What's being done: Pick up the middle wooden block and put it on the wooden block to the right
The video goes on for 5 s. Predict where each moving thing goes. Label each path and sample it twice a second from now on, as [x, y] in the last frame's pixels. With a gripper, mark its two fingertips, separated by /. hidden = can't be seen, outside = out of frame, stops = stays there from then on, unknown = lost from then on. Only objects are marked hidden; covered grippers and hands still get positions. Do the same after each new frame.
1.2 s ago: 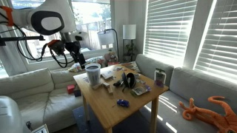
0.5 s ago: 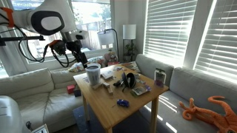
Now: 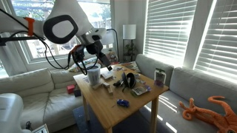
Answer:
gripper: [111, 70]/[105, 64] [104, 81]/[98, 75] [100, 82]/[94, 76] [110, 78]/[107, 71] [116, 80]/[115, 72] [115, 82]/[115, 74] [109, 86]/[114, 78] [101, 83]/[108, 76] [104, 85]/[111, 77] [105, 89]/[111, 83] [106, 87]/[108, 85]

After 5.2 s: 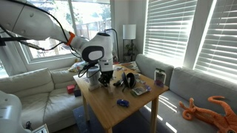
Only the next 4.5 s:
light wooden block: [107, 85] [109, 73] [115, 69] [112, 75] [110, 81] [110, 82] [110, 85] [110, 87] stops
gripper: [106, 87]/[108, 84] [109, 76]/[111, 73] [115, 71]/[117, 68] [110, 82]/[113, 79] [109, 84]/[113, 82] [109, 86]/[113, 84] [108, 88]/[112, 87] [108, 91]/[112, 89] stops

